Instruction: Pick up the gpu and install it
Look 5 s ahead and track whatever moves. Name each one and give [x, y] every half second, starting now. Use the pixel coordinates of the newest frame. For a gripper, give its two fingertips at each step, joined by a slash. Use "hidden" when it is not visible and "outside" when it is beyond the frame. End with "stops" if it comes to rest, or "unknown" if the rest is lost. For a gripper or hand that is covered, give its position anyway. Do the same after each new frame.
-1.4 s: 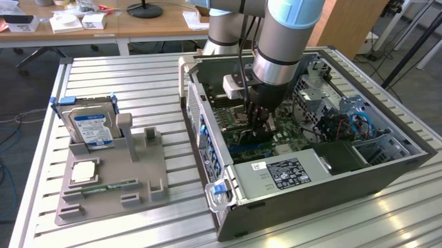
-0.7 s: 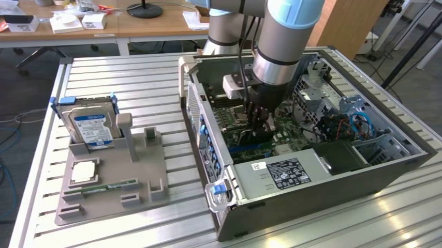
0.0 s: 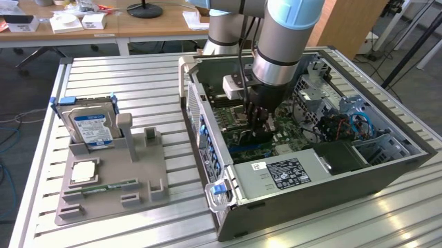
gripper: [255, 135]/[258, 140] [255, 135]/[258, 140] [255, 135]/[258, 140] [255, 135]/[258, 140] [255, 135]/[258, 140] [255, 135]/[258, 140] [254, 134]/[258, 141] [254, 133]/[258, 141] [255, 130]/[259, 138] [257, 126]/[261, 133] [258, 121]/[262, 129]

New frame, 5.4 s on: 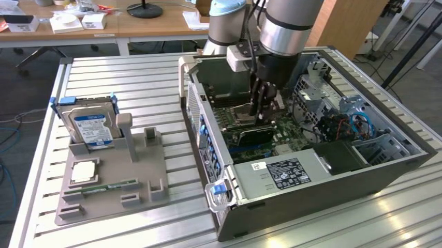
gripper: [259, 116]/[264, 124] [261, 111]/[265, 119] [263, 105]/[267, 113] [264, 100]/[269, 108] [264, 100]/[269, 108] [264, 100]/[269, 108] [264, 100]/[269, 108] [266, 102]/[267, 105] stops

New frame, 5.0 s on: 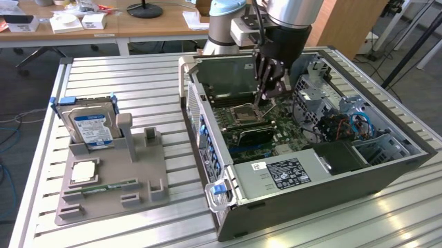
gripper: [266, 105]/[266, 105] [265, 108]/[265, 109] [264, 111]/[264, 111] [263, 114]/[264, 114] [263, 116]/[263, 117] [262, 118]/[262, 118] [262, 120]/[262, 120] [261, 122]/[261, 122] [261, 123]/[261, 123] stops

